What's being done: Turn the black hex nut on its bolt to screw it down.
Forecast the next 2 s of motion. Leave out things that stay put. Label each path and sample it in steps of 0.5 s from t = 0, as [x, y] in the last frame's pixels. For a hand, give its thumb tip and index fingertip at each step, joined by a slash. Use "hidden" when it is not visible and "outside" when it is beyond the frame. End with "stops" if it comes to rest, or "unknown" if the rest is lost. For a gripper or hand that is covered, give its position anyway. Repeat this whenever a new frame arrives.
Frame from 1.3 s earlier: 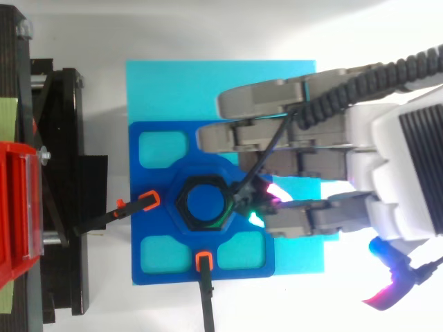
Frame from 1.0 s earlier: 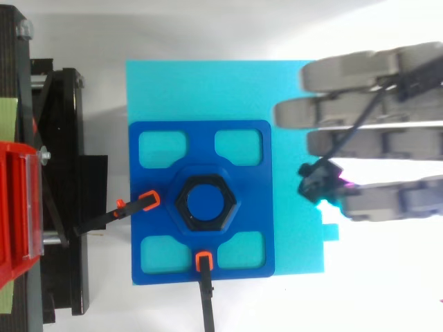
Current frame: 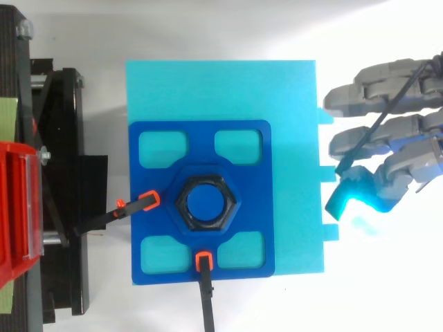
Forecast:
grey five-fingered robot hand: [442, 249]/[333, 215] [442, 249]/[334, 237] [442, 249]/[332, 238] stops

